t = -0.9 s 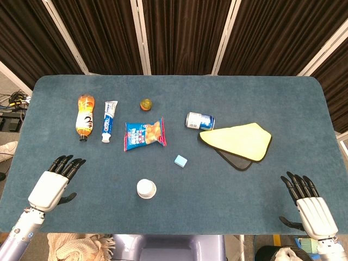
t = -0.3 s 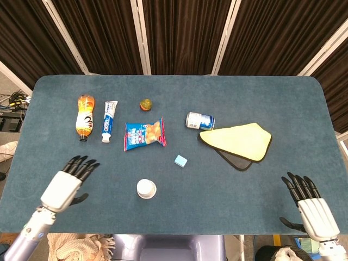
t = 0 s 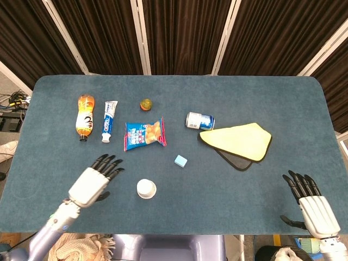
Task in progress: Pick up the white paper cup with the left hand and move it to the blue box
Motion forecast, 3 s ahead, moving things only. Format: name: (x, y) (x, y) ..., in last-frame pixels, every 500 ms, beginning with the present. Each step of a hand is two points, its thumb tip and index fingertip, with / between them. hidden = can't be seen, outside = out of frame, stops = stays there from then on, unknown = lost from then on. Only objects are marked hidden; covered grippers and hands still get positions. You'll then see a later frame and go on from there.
white paper cup: (146, 189) (146, 189) (149, 188) (157, 170) (172, 162) (179, 161) (181, 162)
left robot hand: (109, 193)/(124, 169) (136, 195)/(150, 175) (146, 193)/(158, 178) (155, 175)/(166, 161) (169, 166)/(179, 152) (179, 165)/(190, 150) (172, 172)/(189, 149)
right robot hand: (281, 216)/(283, 175) (286, 213)/(291, 171) (289, 212)/(295, 170) (290, 213)/(297, 171) (293, 212)/(300, 171) (295, 212)/(304, 171) (298, 212)/(307, 171)

